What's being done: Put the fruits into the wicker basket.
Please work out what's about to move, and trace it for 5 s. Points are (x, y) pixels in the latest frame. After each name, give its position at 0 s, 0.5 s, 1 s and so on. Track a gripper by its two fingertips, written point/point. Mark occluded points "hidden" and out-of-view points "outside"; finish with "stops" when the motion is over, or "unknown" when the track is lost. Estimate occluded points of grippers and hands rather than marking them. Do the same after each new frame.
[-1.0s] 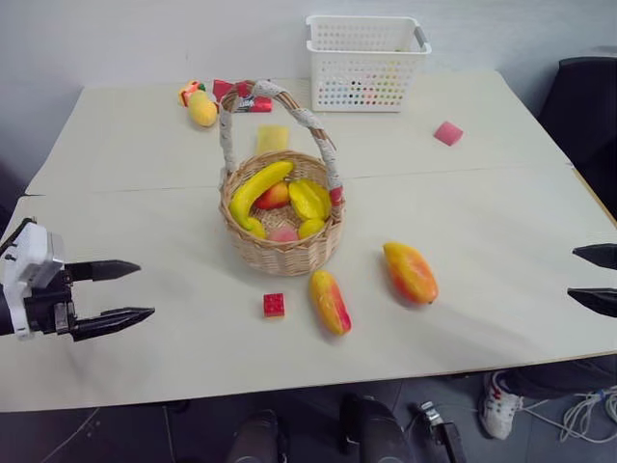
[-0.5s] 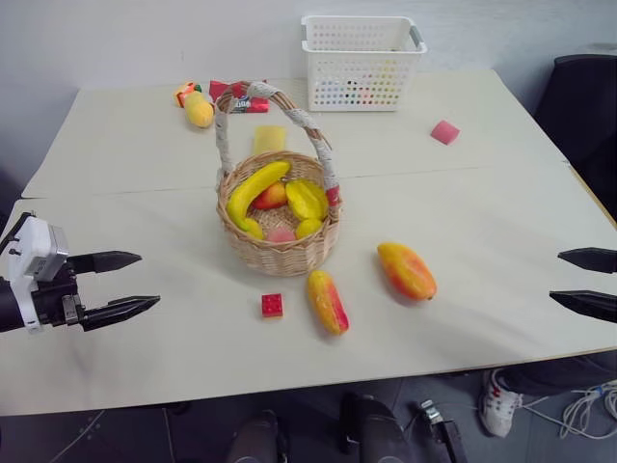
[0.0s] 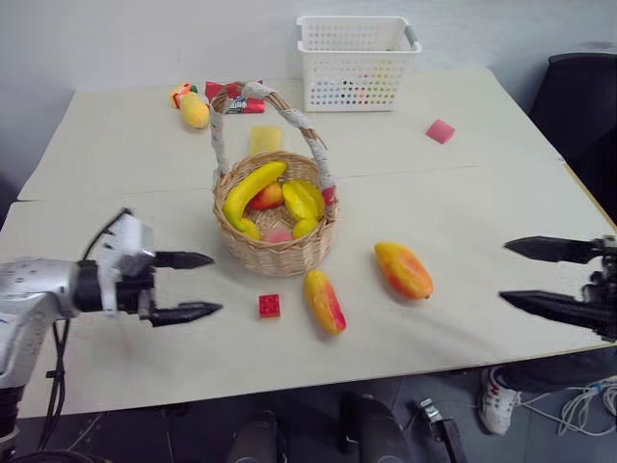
red toy brick: (273, 305) (273, 305) (276, 309) (219, 298) (163, 287) (118, 278) (112, 280) (107, 283) stops
slim red-yellow mango: (328, 302) (328, 302) (328, 302) (328, 302) (328, 302) (328, 302) (348, 290) (368, 278) (358, 234) (296, 199) (264, 212)
left gripper: (215, 260)/(224, 306) (267, 287)/(270, 332) (272, 299)/(278, 323) (226, 282)/(236, 314) (181, 265)/(194, 305) (169, 256)/(174, 312) (195, 242)/(198, 299) (220, 229)/(221, 286) (226, 211)/(232, 268) (224, 201)/(237, 258) (231, 199)/(244, 256)
right gripper: (503, 245)/(497, 293) (434, 263)/(439, 333) (428, 254)/(427, 320) (409, 255)/(403, 313) (390, 256)/(380, 306) (363, 263)/(346, 305) (374, 268)/(356, 300) (385, 272)/(365, 294) (368, 224)/(352, 246) (303, 179)/(295, 207) (322, 181)/(313, 216)

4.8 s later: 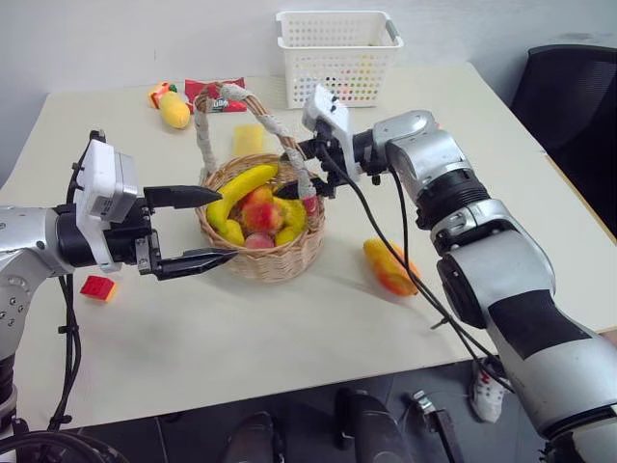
red toy brick: (106, 284) (106, 284) (106, 284) (106, 284) (106, 284) (106, 284) (106, 284) (106, 284) (106, 284) (106, 284) (118, 278)
slim red-yellow mango: (262, 211) (266, 214) (270, 216) (270, 216) (270, 216) (265, 217) (263, 217) (261, 218) (261, 218) (266, 217) (372, 168)
large orange-yellow mango: (396, 269) (396, 269) (396, 269) (400, 271) (402, 270) (390, 171) (339, 165) (279, 189) (276, 189) (285, 191) (403, 139)
wicker basket: (263, 211) (269, 212) (275, 212) (275, 212) (275, 212) (267, 211) (265, 211) (265, 211) (265, 211) (272, 209) (387, 153)
left gripper: (223, 196)/(239, 252) (244, 204)/(251, 261) (265, 213)/(263, 271) (263, 223)/(261, 282) (259, 221)/(259, 280) (243, 204)/(251, 258) (237, 198)/(250, 252) (235, 197)/(250, 251) (243, 189)/(256, 242) (240, 184)/(254, 236) (261, 176)/(273, 228)
right gripper: (279, 158)/(272, 193) (387, 215)/(374, 250) (496, 271)/(476, 307) (420, 252)/(397, 278) (408, 260)/(383, 284) (396, 169)/(368, 192) (376, 136)/(354, 163) (355, 123)/(340, 156) (308, 177)/(292, 211) (296, 199)/(286, 214) (427, 152)/(417, 159)

